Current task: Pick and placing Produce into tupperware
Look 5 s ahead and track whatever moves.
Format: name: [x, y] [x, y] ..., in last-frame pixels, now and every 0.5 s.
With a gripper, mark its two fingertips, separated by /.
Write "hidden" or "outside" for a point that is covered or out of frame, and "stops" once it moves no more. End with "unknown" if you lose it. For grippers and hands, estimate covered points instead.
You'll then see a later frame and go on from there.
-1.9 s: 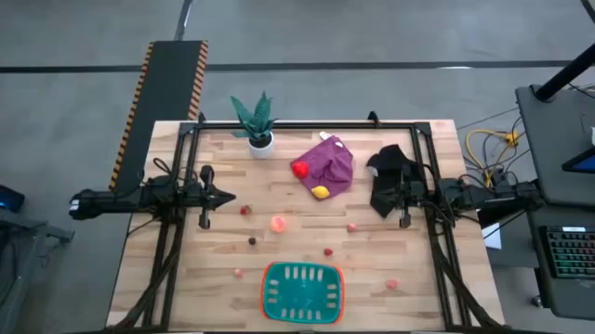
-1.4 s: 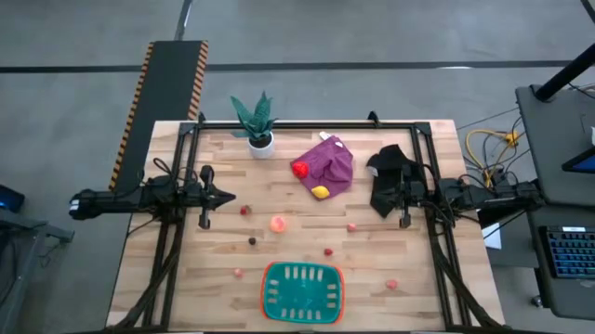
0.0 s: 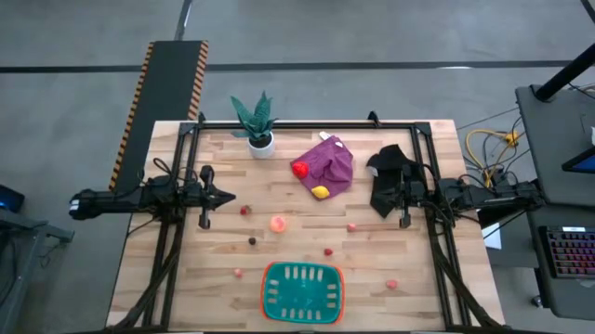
robot's left gripper: [234, 196]/[234, 196] [234, 196]/[234, 196] [234, 196]/[234, 196] [234, 196]/[234, 196] [234, 196]/[234, 196] [234, 195]/[234, 195] [232, 181]/[233, 188] [224, 170]/[226, 181] [226, 171]/[228, 182] [228, 173]/[230, 183] [231, 174]/[233, 185]
robot's right gripper: [375, 194]/[375, 194] [375, 194]/[375, 194] [375, 194]/[375, 194] [375, 194]/[375, 194] [375, 194]/[375, 194] [377, 191]/[377, 191] [379, 207]/[376, 194] [372, 203]/[371, 189] [354, 211]/[356, 198] [352, 225]/[355, 213] [349, 228]/[352, 216]

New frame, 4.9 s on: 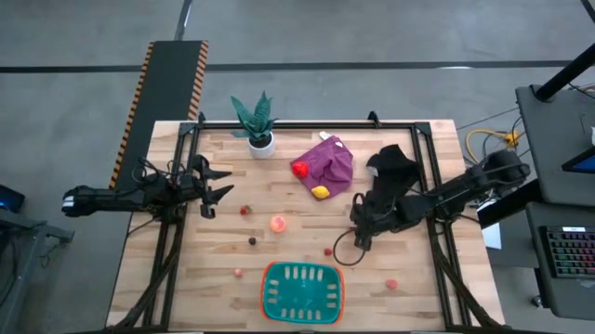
pale pink strawberry: [351, 227] [351, 227] [351, 227] [349, 227] [342, 227] [335, 226] [326, 250] [323, 269] hidden hidden hidden
robot's right gripper: [349, 227]/[352, 215] [350, 230]/[353, 219] [349, 231]/[352, 219] [350, 226]/[351, 224] [344, 226]/[344, 224] [331, 226]/[331, 224] [323, 251]/[323, 248] [322, 275]/[322, 273] [324, 282]/[324, 280] [324, 284]/[324, 278] [341, 280]/[341, 272]

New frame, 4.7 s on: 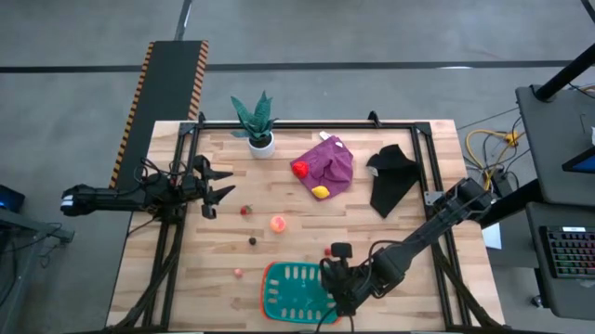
pink strawberry: [391, 284] [391, 284] [391, 284] [391, 284] [391, 285] [390, 285] [385, 284] [356, 276] [334, 277] [329, 279] [321, 288]
robot's right gripper: [324, 284]/[324, 276] [369, 273]/[370, 265] [394, 283]/[401, 268] [389, 287]/[395, 272] [387, 292]/[392, 278] [389, 288]/[392, 280] [384, 288]/[384, 286] [351, 277]/[351, 276] [332, 278]/[332, 277] [326, 279]/[326, 278] [324, 283]/[323, 275]

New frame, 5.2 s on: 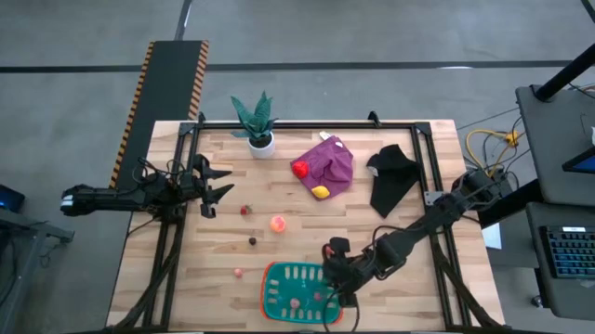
pink strawberry: [317, 295] [314, 307] stops
red raspberry: [328, 251] [328, 251] [328, 251] [328, 251] [328, 251] [328, 251] [328, 251] [327, 249] [327, 241] [323, 229] [319, 251]
robot's right gripper: [323, 283]/[322, 271] [337, 245]/[338, 232] [340, 244]/[339, 227] [338, 246]/[335, 229] [334, 256]/[330, 240] [328, 260]/[323, 244] [325, 259]/[322, 247] [326, 254]/[325, 250] [325, 246]/[324, 242] [318, 232]/[317, 228] [314, 255]/[314, 250]

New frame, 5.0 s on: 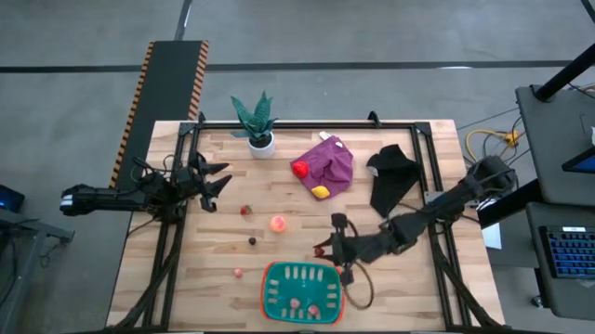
red raspberry: [319, 251] [307, 272] hidden hidden hidden [311, 278] [315, 284] stops
robot's right gripper: [314, 255]/[314, 250] [303, 273]/[303, 268] [314, 279]/[316, 274] [320, 285]/[322, 279] [314, 264]/[319, 250] [318, 224]/[329, 200] [321, 202]/[326, 178] [323, 193]/[326, 172] [318, 201]/[319, 182] [318, 204]/[319, 186] [319, 197]/[319, 187]

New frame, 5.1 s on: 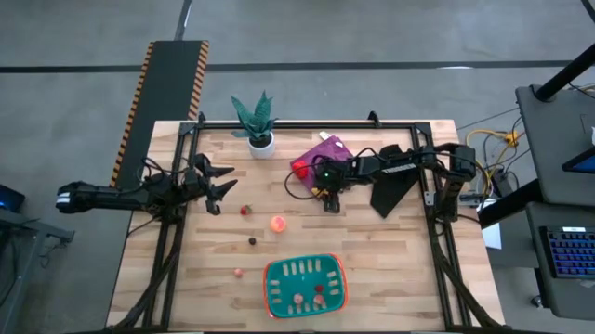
yellow lemon: [320, 192] [319, 189] [319, 212] [318, 237] [315, 256] [311, 267] hidden [315, 277] [317, 278] stops
robot's right gripper: [319, 197]/[319, 188] [318, 195]/[319, 185] [316, 196]/[317, 185] [321, 233]/[321, 221] [311, 268]/[311, 255] [312, 275]/[314, 263] [319, 278]/[321, 265] [320, 282]/[323, 267] [307, 255]/[314, 234] [306, 219]/[311, 193] [311, 190]/[309, 166]

